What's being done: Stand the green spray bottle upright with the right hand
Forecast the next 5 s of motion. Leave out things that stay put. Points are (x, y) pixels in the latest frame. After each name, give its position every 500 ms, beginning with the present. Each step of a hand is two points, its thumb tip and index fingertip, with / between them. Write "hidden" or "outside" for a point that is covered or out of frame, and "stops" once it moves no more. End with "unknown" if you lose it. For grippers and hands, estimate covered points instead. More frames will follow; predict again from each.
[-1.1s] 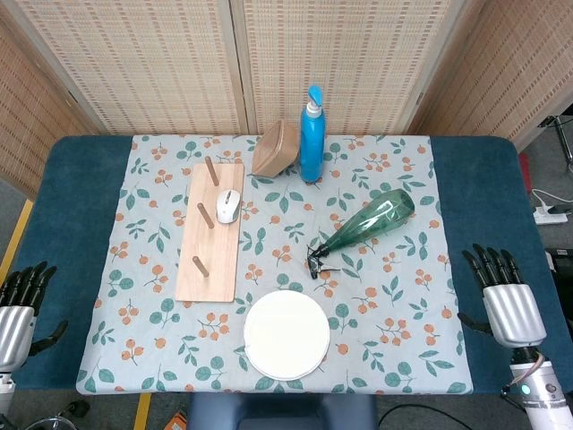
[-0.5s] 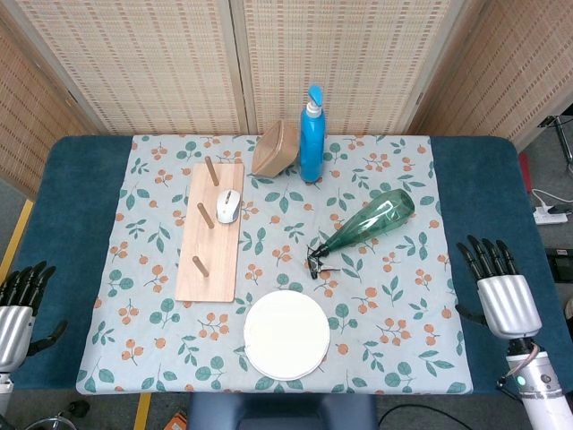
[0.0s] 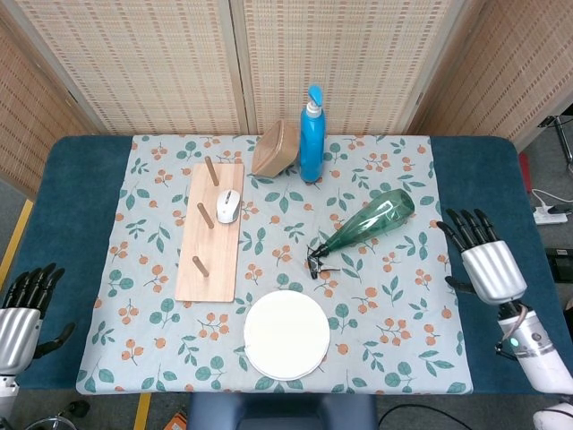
green spray bottle: (368, 224) (368, 224) (368, 224) (368, 224) (368, 224) (369, 225) (365, 224) (359, 220) (350, 208) (341, 211) (340, 219)
left robot hand: (73, 325)/(63, 270) (76, 326)/(67, 270) (78, 326)/(71, 270) (81, 326)/(75, 271) (83, 327)/(77, 271) (85, 327)/(78, 271) (84, 327)/(78, 272) (87, 329)/(83, 273) (92, 330)/(88, 275) stops
right robot hand: (447, 279)/(438, 223) (386, 253)/(368, 214) (358, 247)/(339, 219) (346, 247)/(330, 224) (335, 248)/(322, 227) (333, 250)/(322, 230) (330, 248)/(319, 228) (327, 238)/(318, 215) (326, 222)/(325, 195) (333, 214)/(339, 189) (341, 217)/(349, 192)

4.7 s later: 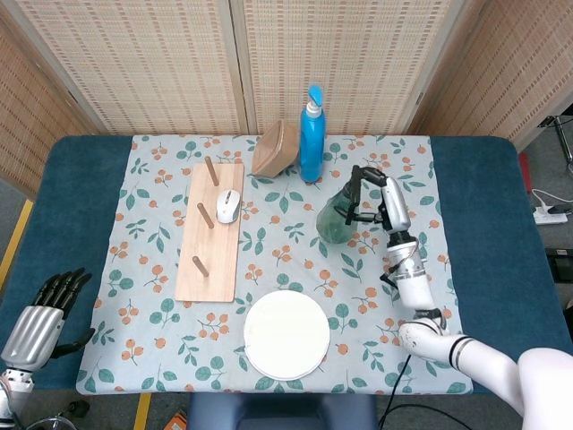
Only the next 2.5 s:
green spray bottle: (340, 214) (340, 223) stops
right robot hand: (341, 212)/(348, 187) (341, 219)/(349, 194) (338, 220)/(346, 196) (338, 223)/(348, 196) (336, 230)/(348, 177) (351, 238)/(359, 178)

